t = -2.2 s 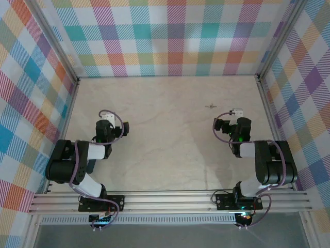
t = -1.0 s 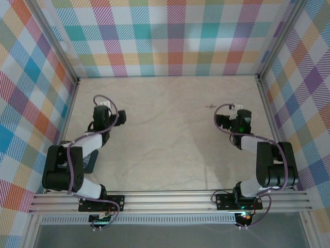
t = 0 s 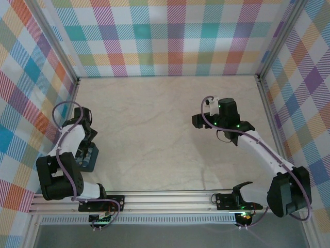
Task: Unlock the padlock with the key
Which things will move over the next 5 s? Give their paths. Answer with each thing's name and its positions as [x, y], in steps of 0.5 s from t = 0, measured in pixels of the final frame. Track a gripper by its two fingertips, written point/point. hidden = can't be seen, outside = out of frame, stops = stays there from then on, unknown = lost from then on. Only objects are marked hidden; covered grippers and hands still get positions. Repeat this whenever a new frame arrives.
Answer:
blue painted tin box: [82, 156] [127, 124] [132, 124] [137, 124] [136, 125] [136, 127] [136, 129] stops
robot's left gripper: [78, 151]/[89, 138] [128, 120]/[143, 115] [127, 116]/[143, 111] [114, 130]/[126, 119] [118, 127]/[130, 117] [122, 120]/[133, 110] [132, 113]/[144, 106] [120, 113]/[134, 106] [128, 123]/[144, 118] stops
robot's right gripper: [195, 117]/[209, 114] [190, 116]/[204, 114] [187, 120]/[200, 119] [163, 130]/[173, 129] [146, 117]/[157, 115] [143, 132]/[150, 129] [136, 137]/[143, 133] [185, 110]/[194, 111] [205, 103]/[210, 105] [208, 105]/[213, 106] [210, 102]/[213, 103]

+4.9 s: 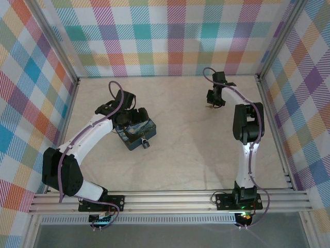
small keys on a ring: [211, 106] [200, 124] [189, 141] [183, 150] [181, 151] [181, 151] [182, 152] [181, 154] [176, 153] [172, 153] [173, 153]
robot's left gripper: [129, 123]/[145, 117] [129, 121]/[145, 116] [141, 131]/[156, 127] [139, 134]/[154, 129] [138, 135]/[153, 130] [137, 137]/[153, 132] stops
robot's right gripper: [211, 101]/[214, 102] [211, 105]/[212, 105] [195, 128]/[196, 129] [180, 148]/[184, 149] [181, 148]/[189, 150] [179, 147]/[185, 150] [182, 149]/[185, 150] [174, 146]/[175, 146] [168, 145]/[172, 145] [169, 149]/[173, 149] [172, 149]/[173, 149]

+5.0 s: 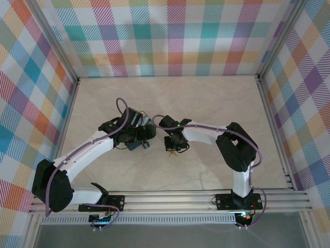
small keys on a ring: [173, 153] [176, 154] [177, 154] [177, 153] [177, 151] [173, 146] [168, 141] [165, 141] [164, 140] [163, 139] [160, 138]
robot's left gripper: [136, 138]/[151, 133] [136, 138]/[151, 133] [136, 137]/[152, 132] [136, 137]/[152, 132] [136, 136]/[152, 132] [149, 137]/[159, 133] [158, 135]/[163, 132] [160, 134]/[164, 132] [161, 134]/[163, 133] [161, 133]/[163, 132] [161, 131]/[161, 131]
robot's right gripper: [172, 149]/[173, 149] [173, 148]/[175, 147] [174, 149]/[179, 148] [176, 150]/[178, 150] [177, 147]/[177, 147] [170, 142]/[170, 142] [168, 139]/[168, 139] [166, 138]/[166, 138] [164, 137]/[164, 137] [163, 136]/[163, 136] [161, 134]/[162, 135]

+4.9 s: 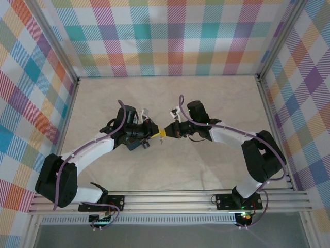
small keys on a ring: [161, 138] [156, 136] [155, 136] [154, 136] [154, 136] [157, 135] [160, 134] stops
robot's left gripper: [161, 131]/[161, 131] [154, 129]/[154, 129] [151, 131]/[151, 131] [152, 131]/[152, 131] [152, 131]/[152, 131] [152, 130]/[152, 130] [148, 130]/[153, 125] [156, 129]/[160, 127] [159, 129]/[161, 128] [158, 130]/[161, 129] [156, 130]/[159, 129]
robot's right gripper: [161, 135]/[162, 135] [162, 134]/[165, 135] [157, 141]/[161, 136] [154, 140]/[159, 134] [153, 137]/[156, 132] [155, 134]/[155, 134] [161, 132]/[161, 132] stops

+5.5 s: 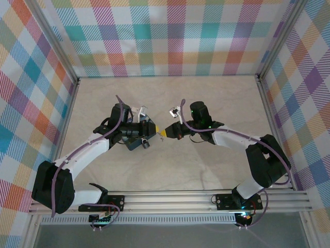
small keys on a ring: [160, 136] [160, 136] [157, 130] [157, 128] [157, 127] [155, 127] [155, 126] stops
robot's left gripper: [157, 130]/[158, 129] [157, 127]/[157, 127] [153, 123]/[153, 123] [153, 119]/[153, 119] [152, 119]/[152, 119] [152, 119]/[152, 119] stops
robot's right gripper: [161, 134]/[161, 133] [162, 131]/[163, 131] [165, 125]/[169, 127] [159, 123]/[162, 127] [158, 122]/[160, 126] [156, 124]/[157, 126] [156, 123]/[156, 124] [155, 123]/[155, 125] [154, 124]/[155, 126] [152, 125]/[153, 128] [152, 126]/[153, 127]

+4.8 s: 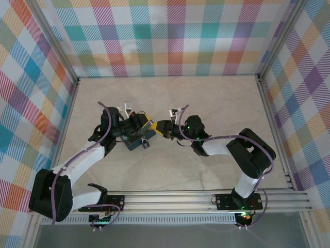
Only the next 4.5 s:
small keys on a ring: [152, 126] [154, 129] [156, 133] [157, 142] [156, 144] [157, 141] [159, 139] [162, 137] stops
robot's left gripper: [149, 118]/[149, 118] [150, 118]/[150, 118] [144, 125]/[150, 118] [150, 133]/[155, 130] [153, 136]/[157, 135] [156, 135]/[157, 135] [157, 133]/[157, 133] [158, 130]/[158, 130] stops
robot's right gripper: [152, 126]/[153, 127] [152, 126]/[152, 126] [157, 133]/[157, 133] [160, 144]/[161, 144] [159, 143]/[159, 143] [159, 139]/[159, 139] [163, 136]/[166, 135] [162, 134]/[165, 134] [160, 135]/[162, 134] [159, 133]/[160, 133]

